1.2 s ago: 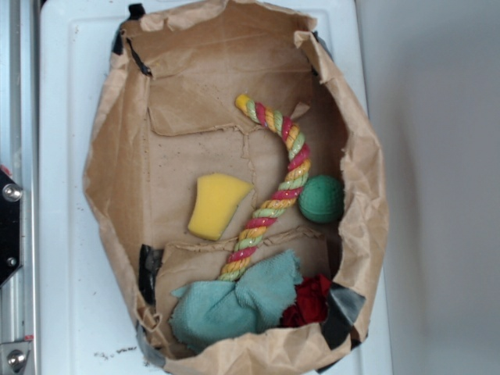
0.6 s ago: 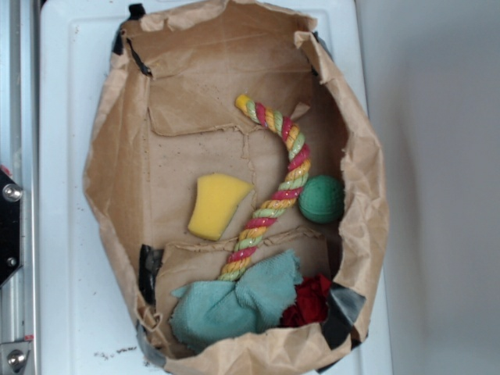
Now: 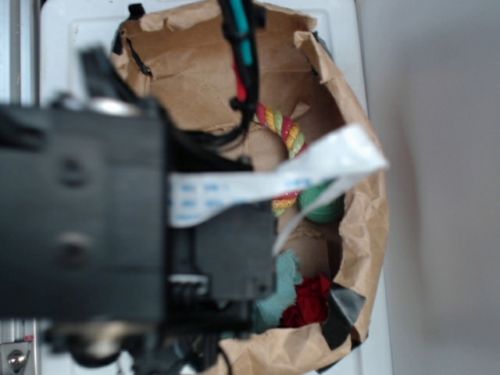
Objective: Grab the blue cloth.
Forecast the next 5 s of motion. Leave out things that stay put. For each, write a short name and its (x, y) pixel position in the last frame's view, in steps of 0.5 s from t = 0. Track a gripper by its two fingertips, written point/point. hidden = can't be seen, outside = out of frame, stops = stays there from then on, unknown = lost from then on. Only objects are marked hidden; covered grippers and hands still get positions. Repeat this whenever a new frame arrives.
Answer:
black robot gripper: (176, 312)/(176, 223) (215, 295)/(220, 206) (217, 266)/(226, 180) (214, 260)/(228, 176) (208, 295)/(221, 209) (207, 314)/(216, 228) (207, 320)/(222, 236) (207, 324)/(227, 242) (217, 319)/(234, 240) (242, 308)/(254, 234) (262, 306)/(272, 234)

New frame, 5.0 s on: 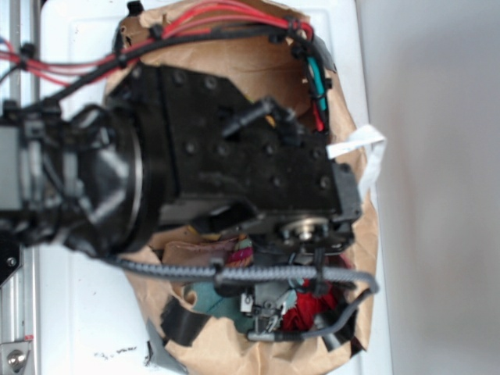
blue cloth: (236, 303) (236, 303) (236, 303) (236, 303) (236, 303) (236, 303) (237, 302) (238, 301) (229, 304) (209, 301) (184, 234)
black robot gripper: (262, 306)/(272, 234) (249, 317)/(257, 246) (236, 328)/(242, 257) (231, 326)/(243, 257) (233, 316)/(254, 250) (234, 322)/(257, 258) (247, 324)/(264, 277) (261, 313)/(269, 288) (254, 311)/(260, 293) (235, 300)/(240, 285) (221, 234)/(224, 218)

